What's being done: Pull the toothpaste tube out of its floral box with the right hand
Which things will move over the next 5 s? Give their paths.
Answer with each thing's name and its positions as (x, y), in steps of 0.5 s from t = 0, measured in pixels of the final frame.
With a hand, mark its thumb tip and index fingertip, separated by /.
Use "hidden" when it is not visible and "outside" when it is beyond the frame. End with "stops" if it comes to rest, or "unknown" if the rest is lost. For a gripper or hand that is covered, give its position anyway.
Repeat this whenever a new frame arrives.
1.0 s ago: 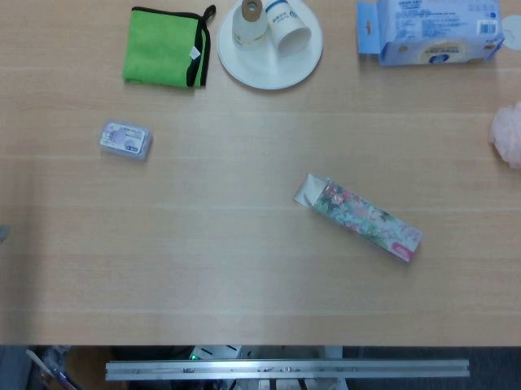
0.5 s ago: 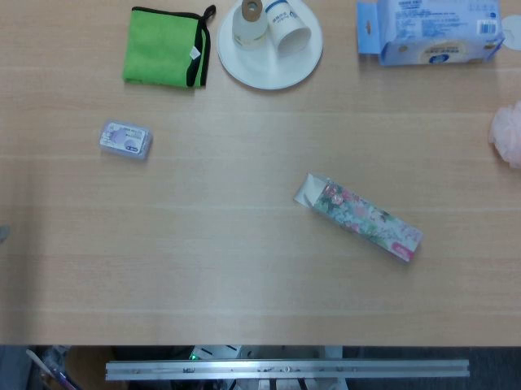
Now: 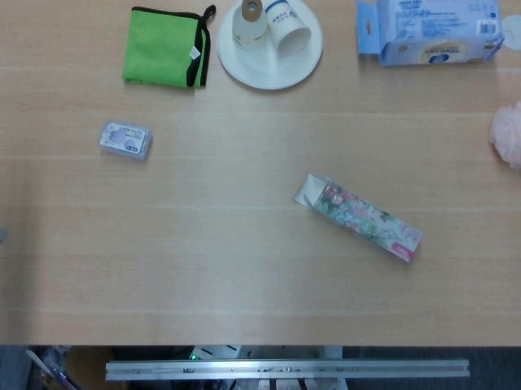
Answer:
right robot hand: outside (463, 225)/(471, 134) (412, 237)/(402, 151) (384, 249)/(366, 165) (367, 251)/(353, 171) (365, 251)/(353, 173) (365, 254)/(354, 176) (366, 254)/(355, 177) (365, 256)/(353, 183) (368, 242)/(354, 190) (369, 235)/(357, 188)

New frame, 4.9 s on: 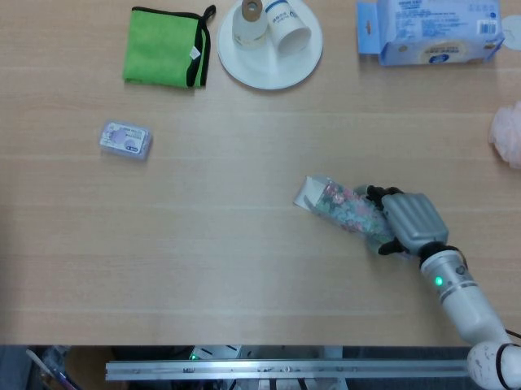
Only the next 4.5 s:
floral toothpaste box: (361, 218) (370, 206) (416, 190) (446, 197) (467, 199) (471, 188) (467, 187) (450, 201) (457, 197) (457, 197)
floral toothpaste tube: hidden hidden hidden hidden (417, 187) (376, 177) (349, 171) stops
right robot hand: (366, 237)/(355, 191) (378, 228)/(366, 176) (427, 213)/(414, 158) (458, 218)/(440, 165) (480, 219)/(459, 167) (488, 211)/(466, 156) (487, 216)/(463, 152) (481, 213)/(460, 123) (501, 185)/(501, 83) outside
left robot hand: outside outside outside outside outside outside outside outside (8, 226)/(0, 133) (20, 219)/(0, 128)

